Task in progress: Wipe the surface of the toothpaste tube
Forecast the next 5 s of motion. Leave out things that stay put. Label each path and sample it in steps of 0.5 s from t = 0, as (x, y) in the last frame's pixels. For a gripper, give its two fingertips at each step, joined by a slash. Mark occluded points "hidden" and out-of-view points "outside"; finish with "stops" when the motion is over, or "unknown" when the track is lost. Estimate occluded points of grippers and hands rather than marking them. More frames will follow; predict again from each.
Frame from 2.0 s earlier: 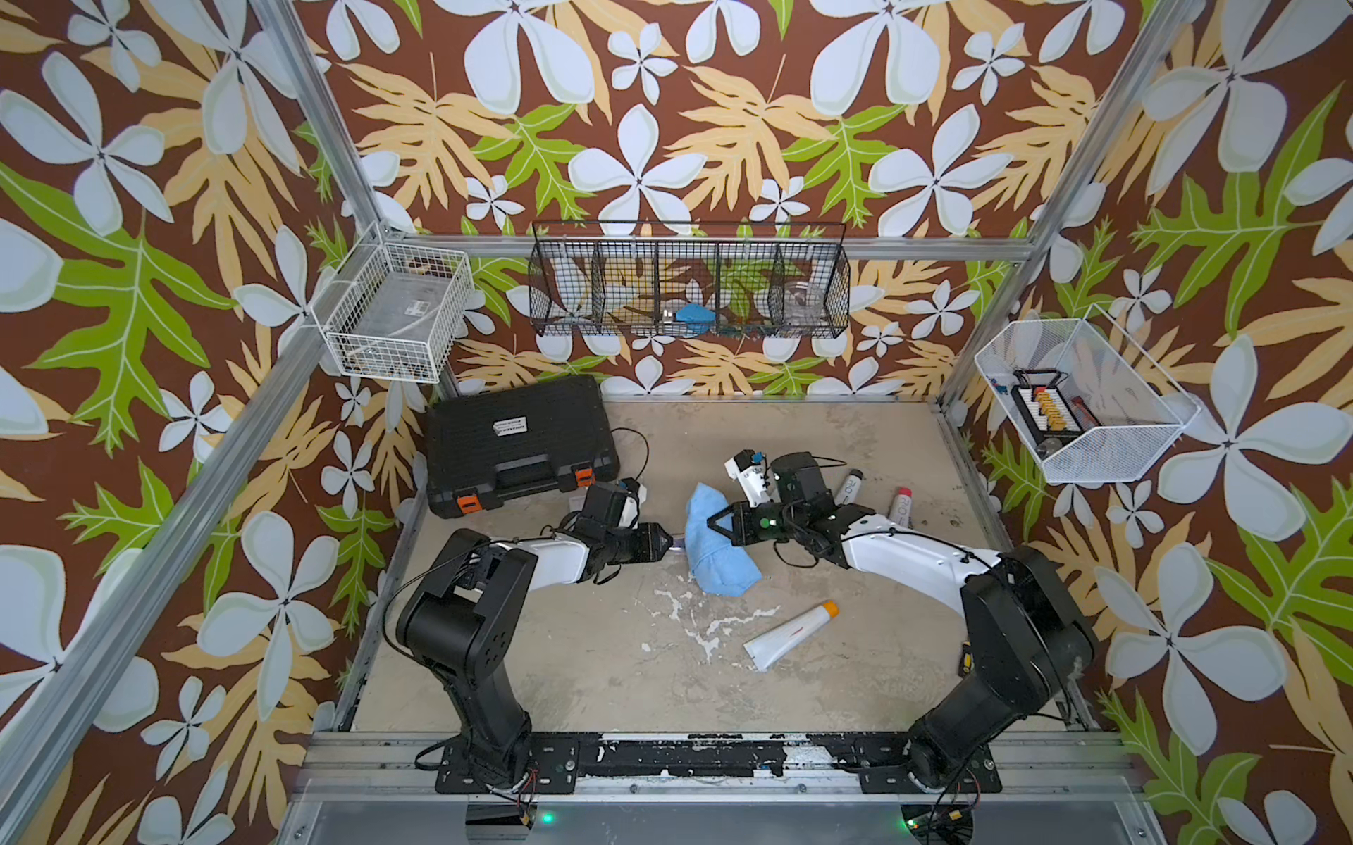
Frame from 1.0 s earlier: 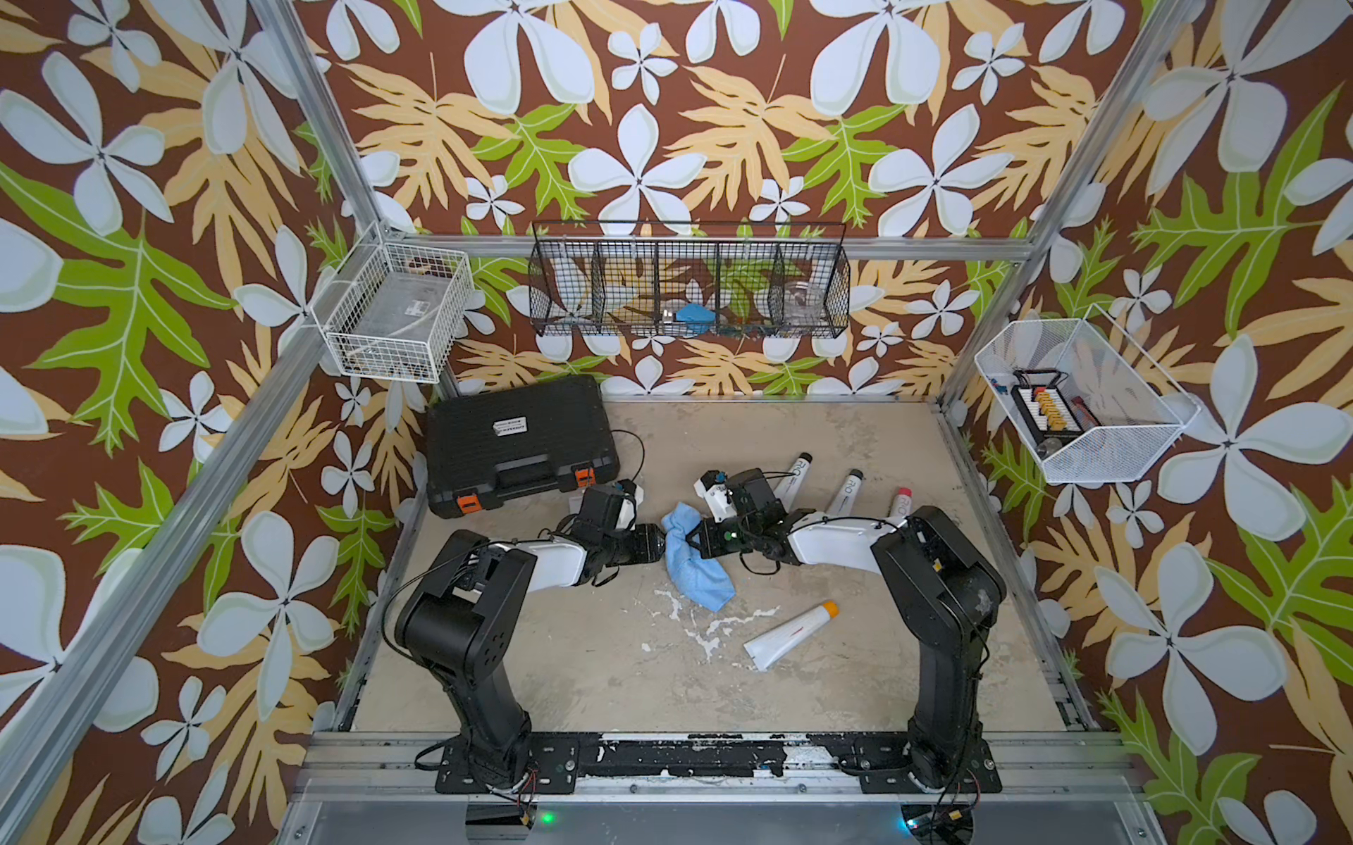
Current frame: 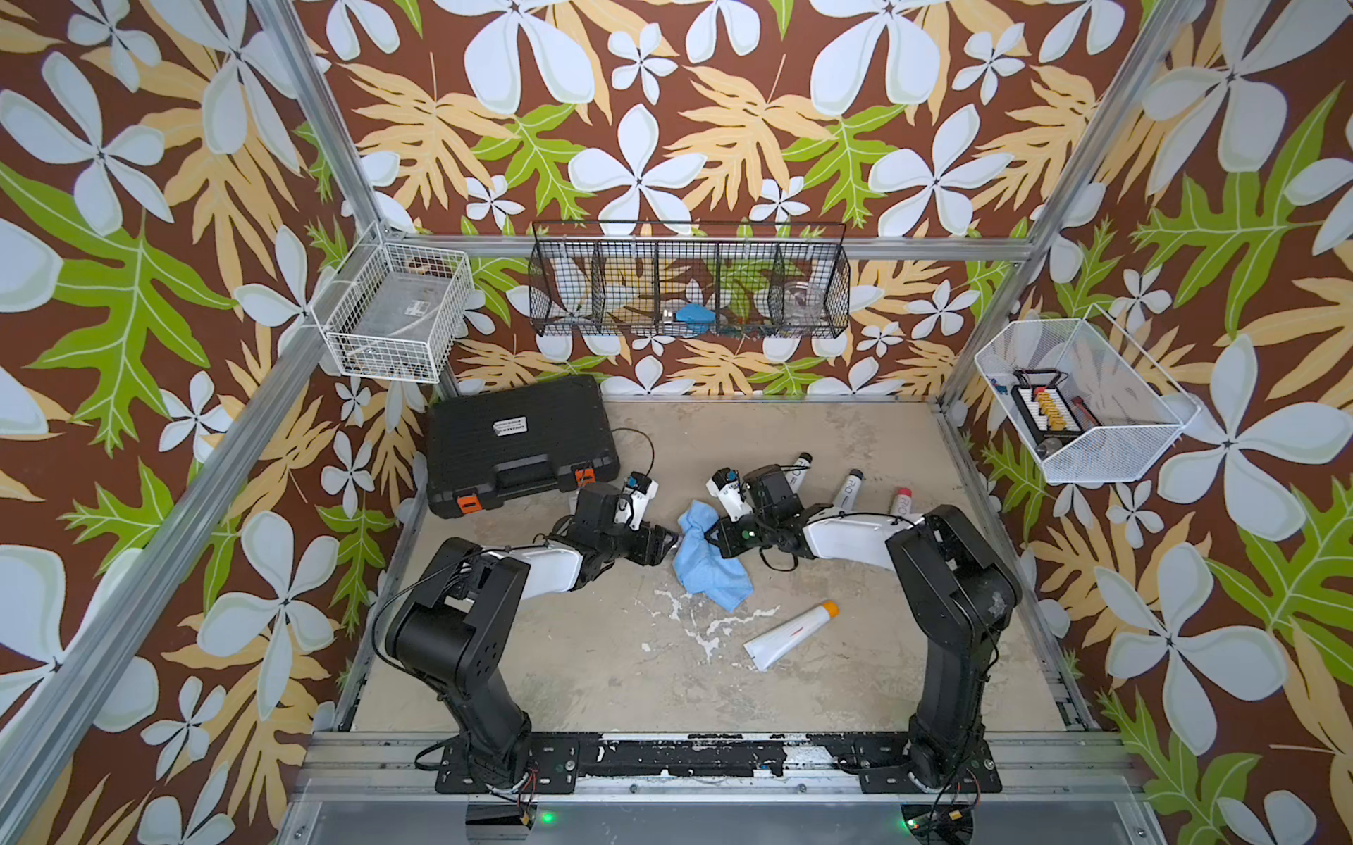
blue cloth: (708, 558) (717, 556) (734, 556) (737, 556) (714, 574) (707, 581) (729, 555) (715, 573) (708, 577) (718, 556) (724, 556)
robot's left gripper: (650, 528)/(676, 538) (662, 540)/(685, 551) (664, 557)/(686, 568) (664, 561)/(683, 572) (669, 562)/(684, 570) (667, 560)/(681, 569) (668, 561)/(682, 569) (668, 562)/(682, 570) stops
robot's right gripper: (708, 538)/(710, 537) (715, 534)/(717, 533) (733, 531)/(735, 530) (737, 529)/(739, 529) (700, 545)/(702, 545) (685, 557)/(686, 555) (724, 525)/(726, 524) (695, 538)/(697, 537) (681, 554)/(683, 553) (711, 522)/(713, 521) (715, 530)/(717, 528)

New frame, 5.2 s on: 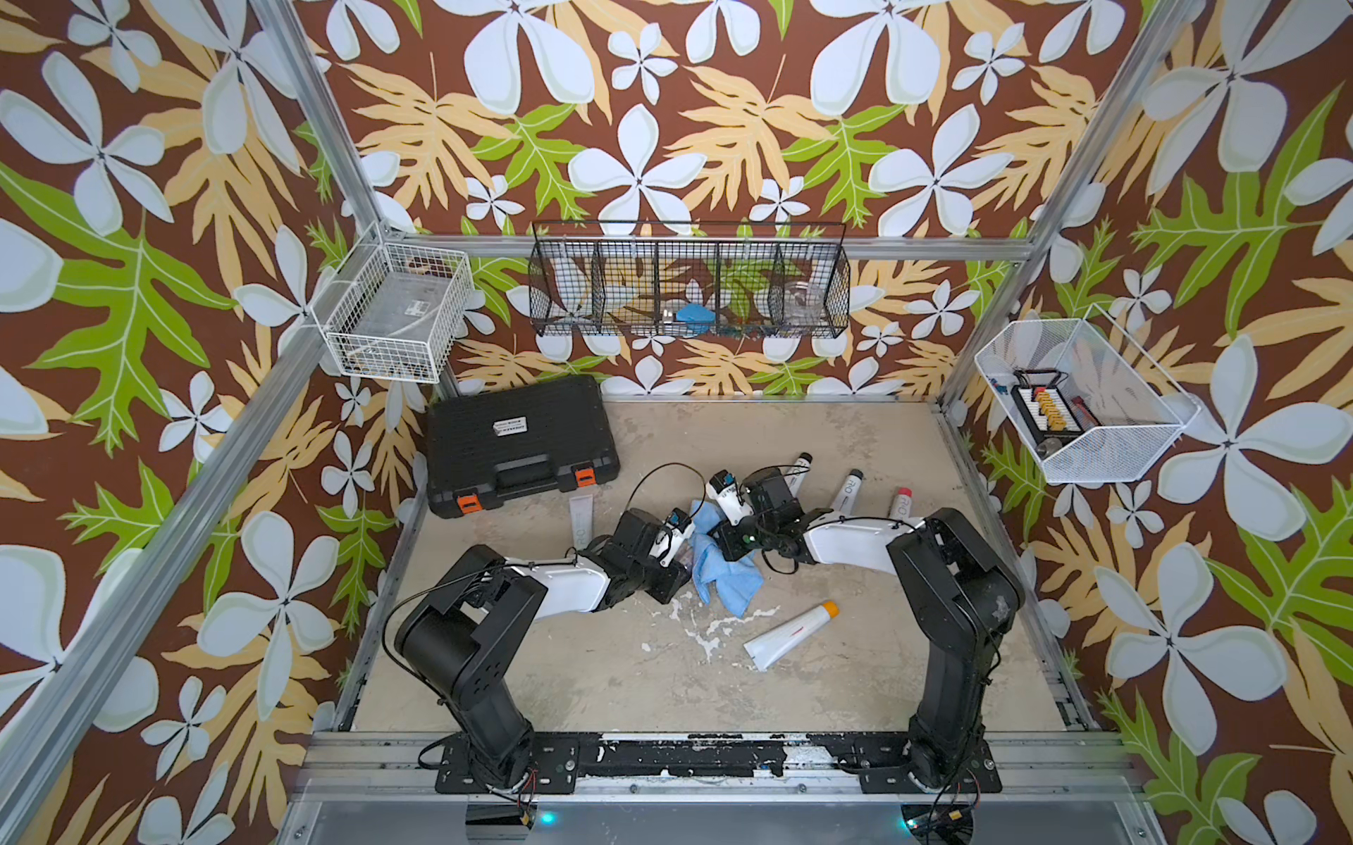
blue cloth: (723, 562) (708, 585) (712, 575) (725, 553) (710, 572) (706, 585) (719, 568) (738, 560) (746, 545) (765, 530) (770, 521)
purple-grey toothpaste tube: (687, 547) hidden hidden (689, 547) hidden hidden hidden (696, 551) (689, 532) (649, 509) (623, 520)
robot's left gripper: (676, 569)/(689, 578) (676, 568)/(689, 578) (676, 568)/(690, 578) (677, 568)/(690, 578) (677, 568)/(690, 577) (678, 569)/(691, 579) (678, 569)/(691, 579) (678, 569)/(691, 578) (663, 553)/(677, 561) (631, 532)/(648, 534) (609, 555)/(625, 552)
robot's right gripper: (708, 537)/(710, 536) (682, 559)/(684, 558) (688, 552)/(690, 551) (714, 526)/(716, 525) (693, 544)/(694, 543) (683, 558)/(684, 557) (707, 544)/(709, 543) (735, 535)/(737, 534) (747, 515)/(749, 514) (761, 509)/(763, 508) (762, 503)/(764, 502)

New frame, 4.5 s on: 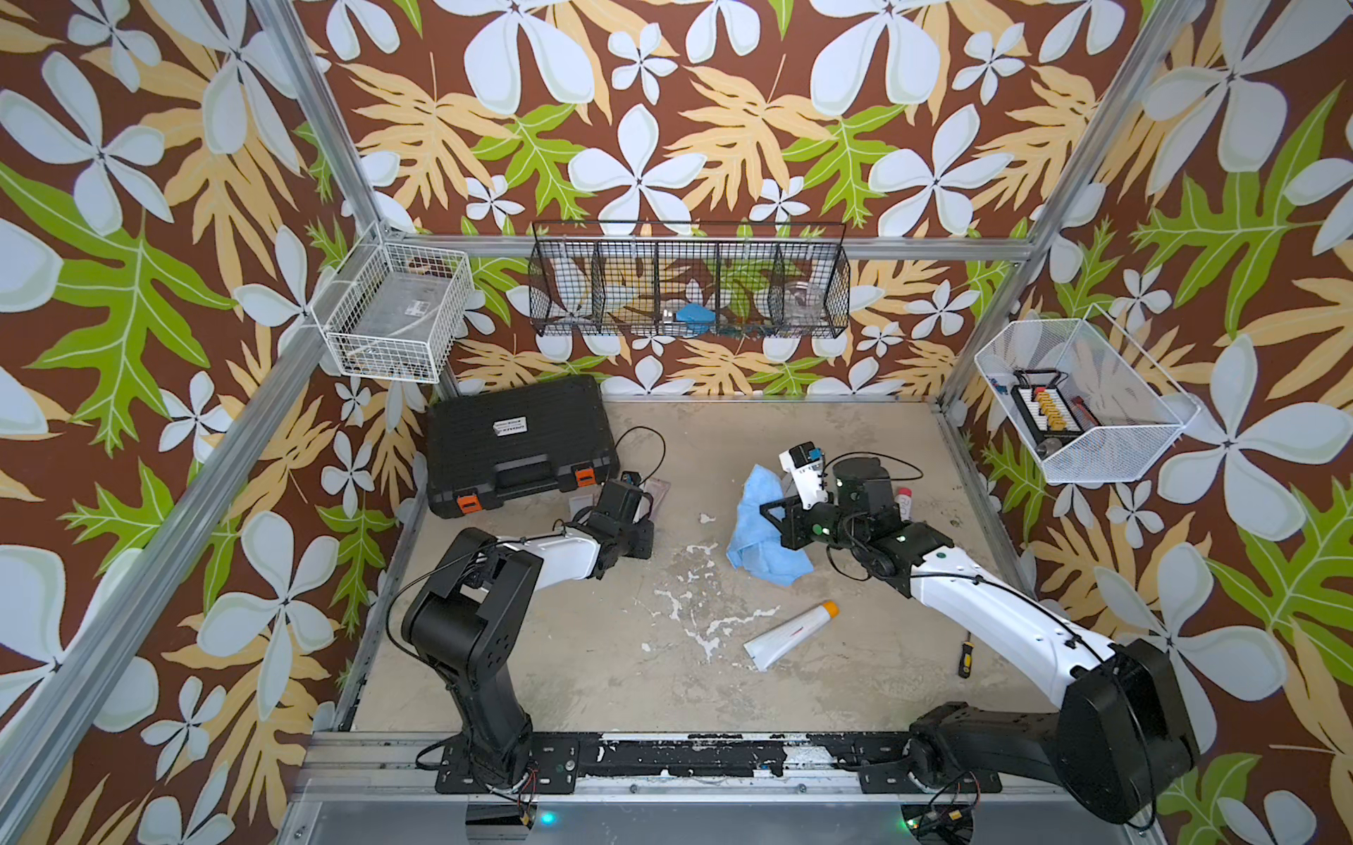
blue cloth: (765, 530) (770, 521) (798, 510) (843, 507) (870, 514) (877, 515) (876, 514) (875, 515) (871, 515) (863, 520) (859, 521)
purple-grey toothpaste tube: (649, 509) (623, 520) hidden (615, 524) stops
white toothpaste tube with black cap: hidden hidden hidden (791, 484) (791, 484) (791, 484) (791, 484) (787, 487) (759, 511) (704, 537) hidden
robot's left gripper: (631, 532)/(648, 534) (609, 555)/(625, 552) (609, 560)/(646, 553) (680, 515)/(717, 522) (741, 499)/(775, 513) (766, 496)/(799, 511) (774, 485)/(803, 500) (781, 490)/(796, 497) (748, 516)/(760, 522) (688, 540)/(706, 545) (686, 556)/(715, 561)
robot's right gripper: (761, 509)/(763, 508) (762, 503)/(764, 502) (793, 486)/(795, 485) (867, 484)/(870, 484) (883, 489)/(886, 490) (881, 489)/(884, 489) (881, 488)/(884, 488) (883, 487)/(886, 488) (878, 489)/(881, 490) stops

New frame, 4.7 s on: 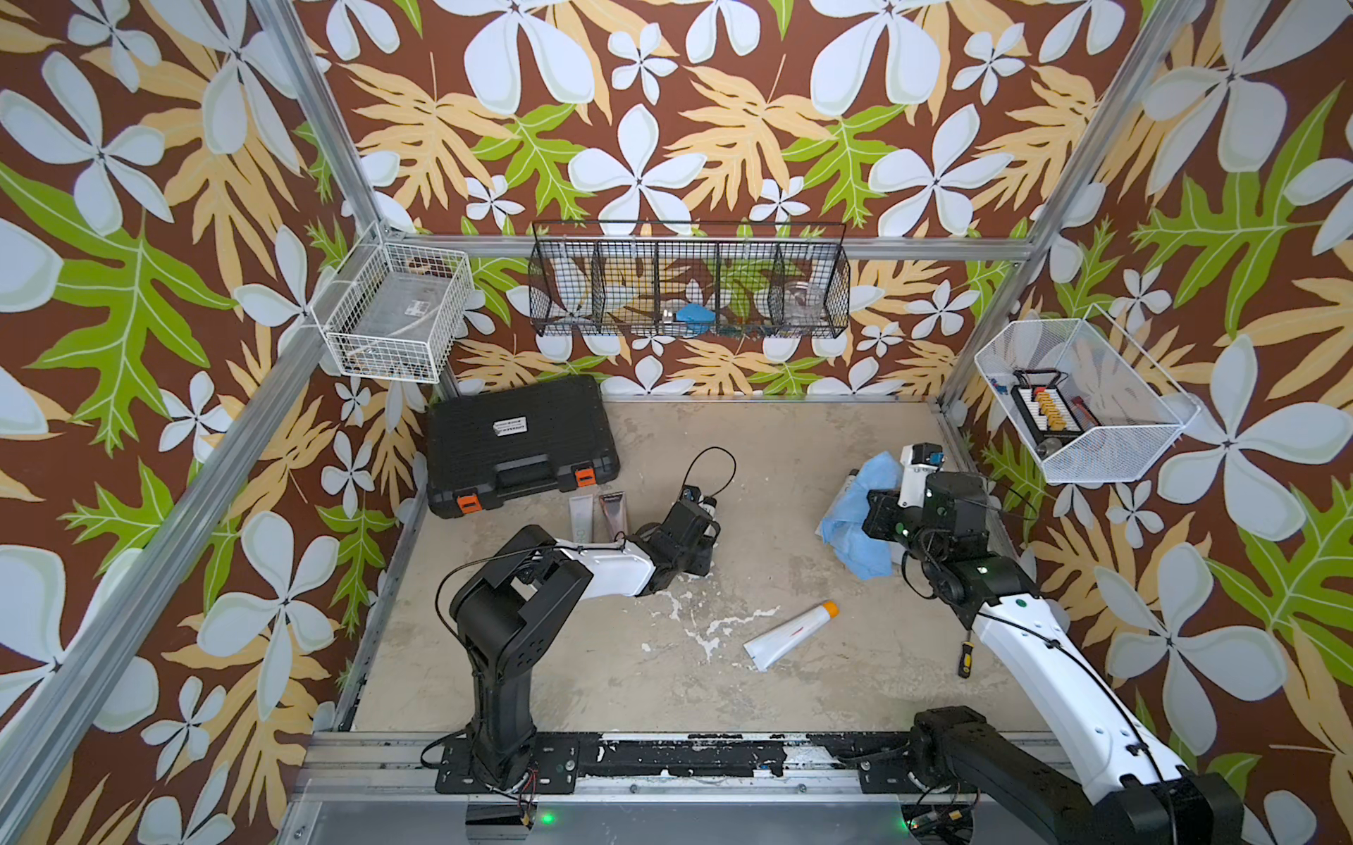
blue cloth: (860, 520) (858, 521) (856, 523) (853, 523) (845, 518) (846, 513) (837, 519) (820, 528) (759, 552) (731, 581) (745, 569)
robot's left gripper: (682, 543)/(707, 548) (704, 566)/(732, 572) (747, 542)/(776, 552) (711, 497)/(748, 513) (680, 509)/(714, 523) (675, 537)/(706, 549) (686, 541)/(706, 551) (694, 555)/(706, 562) (702, 571)/(713, 580) stops
robot's right gripper: (870, 493)/(873, 494) (869, 494)/(872, 495) (866, 496)/(869, 497) (856, 500)/(859, 501) (848, 494)/(851, 494) (851, 488)/(853, 488) (842, 491)/(845, 492) (830, 498)/(833, 498) (743, 527)/(744, 527) (705, 564)/(706, 564) (713, 555)/(715, 555)

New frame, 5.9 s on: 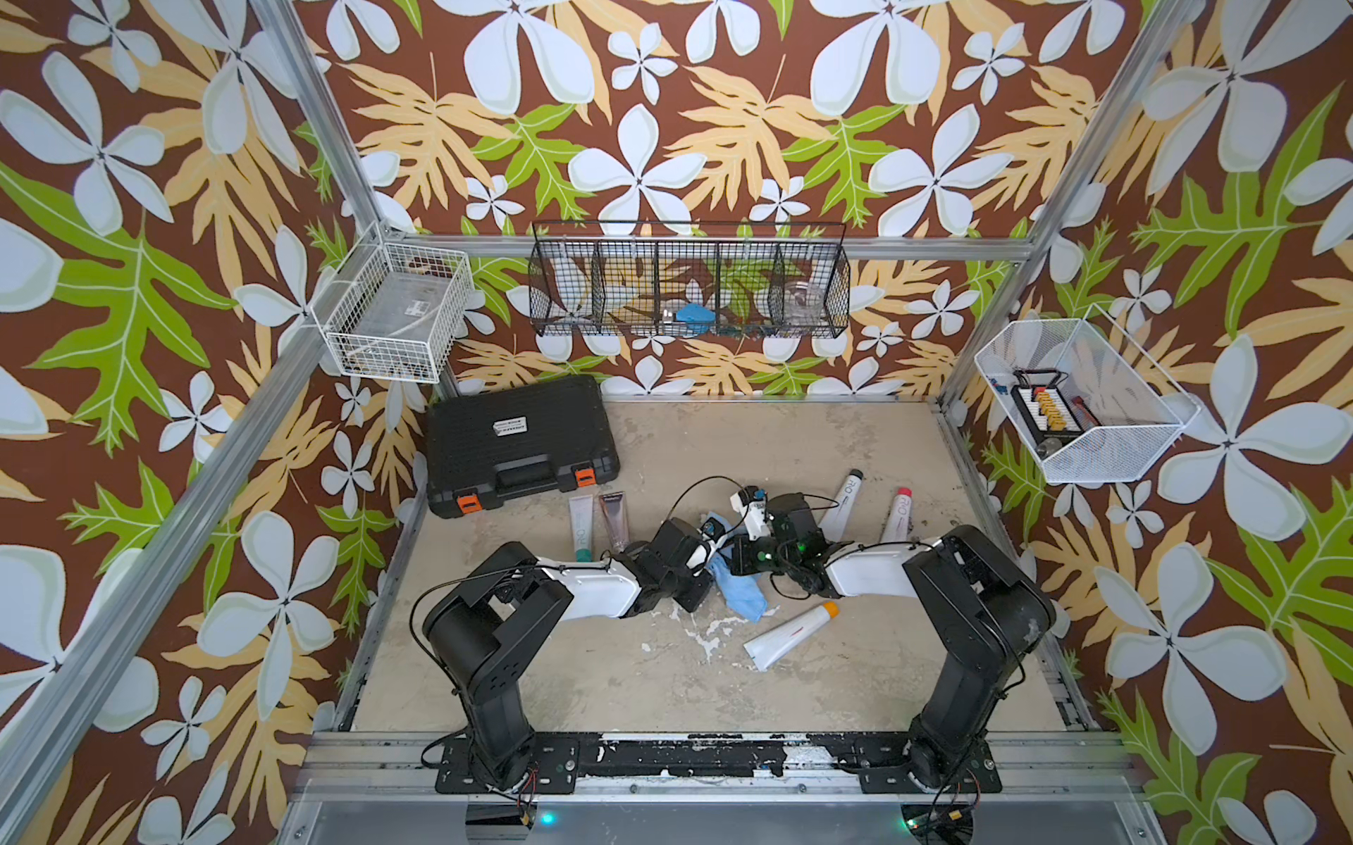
blue cloth: (736, 575) (737, 578) (757, 562) (751, 568) (739, 577) (747, 572) (758, 567) (752, 567) (767, 551) (798, 539) (806, 538)
robot's left gripper: (700, 574)/(711, 583) (700, 575)/(711, 584) (701, 574)/(711, 583) (701, 574)/(711, 583) (701, 575)/(711, 584) (701, 574)/(711, 583) (701, 574)/(711, 584) (700, 572)/(711, 582) (687, 550)/(700, 556) (663, 541)/(677, 540) (640, 542)/(661, 535)
robot's right gripper: (715, 554)/(716, 554) (705, 564)/(706, 564) (746, 542)/(748, 542) (725, 551)/(727, 551) (702, 564)/(703, 564) (731, 549)/(732, 549) (752, 545)/(754, 545) (718, 562)/(719, 562) (764, 518)/(766, 517) (790, 518)/(792, 518) (802, 514)/(804, 514)

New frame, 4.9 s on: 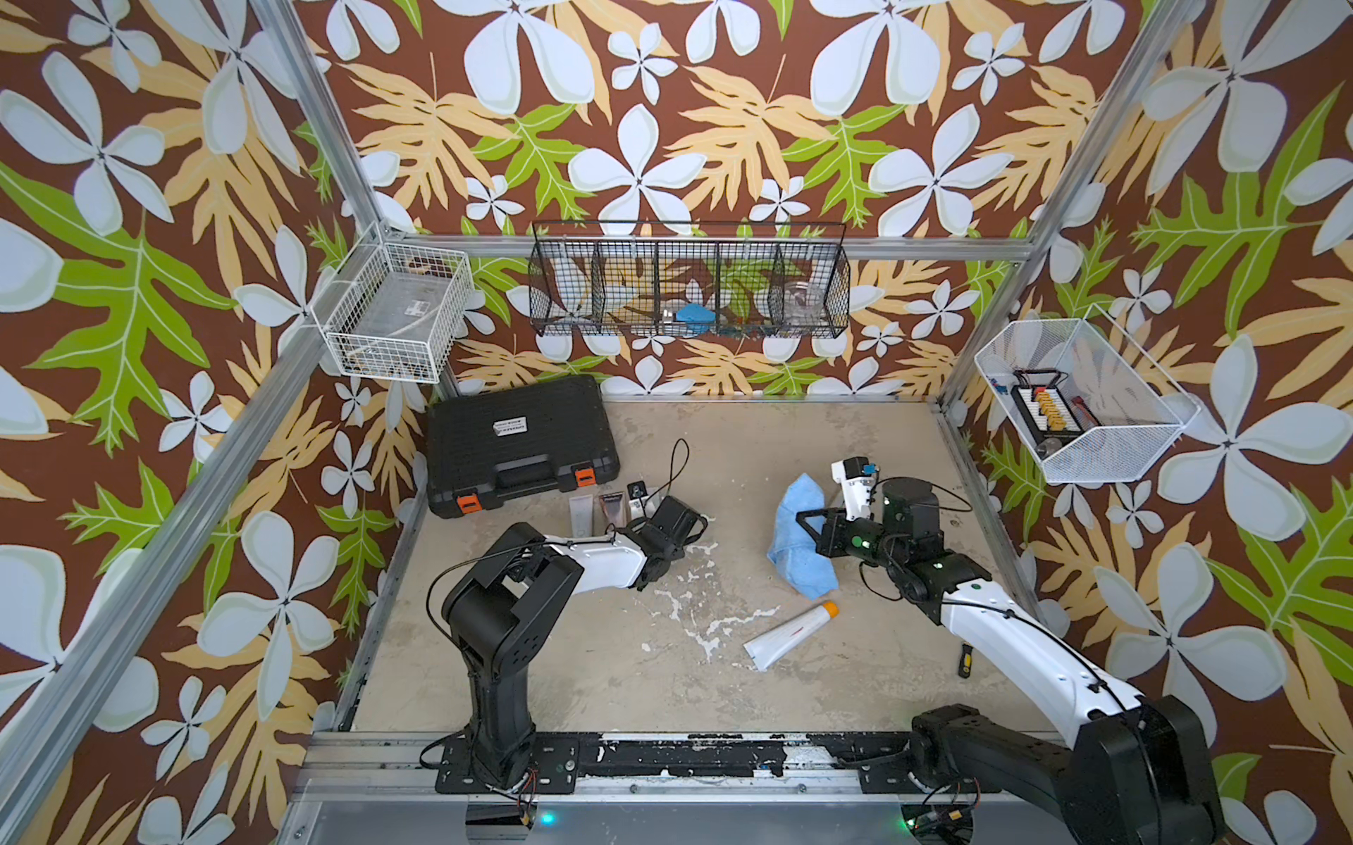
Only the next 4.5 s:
blue cloth: (801, 539) (818, 535) (867, 531) (896, 522) (903, 518) (903, 518) (902, 518) (898, 518) stops
white toothpaste tube with orange cap: (791, 634) (791, 634) (791, 634) (791, 634) (791, 634) (780, 624) (749, 594) (725, 570) (712, 554) (710, 558)
robot's left gripper: (644, 541)/(660, 537) (636, 542)/(666, 534) (714, 531)/(750, 544) (798, 596)/(829, 630) (813, 603)/(839, 633) (804, 592)/(818, 605) (757, 557)/(770, 563) (723, 533)/(737, 535) (704, 523)/(717, 522) (686, 545)/(717, 546)
robot's right gripper: (797, 516)/(799, 516) (814, 511)/(816, 511) (868, 505)/(870, 506) (901, 494)/(903, 495) (908, 492)/(911, 493) (908, 492)/(911, 493) (907, 492)/(910, 493) stops

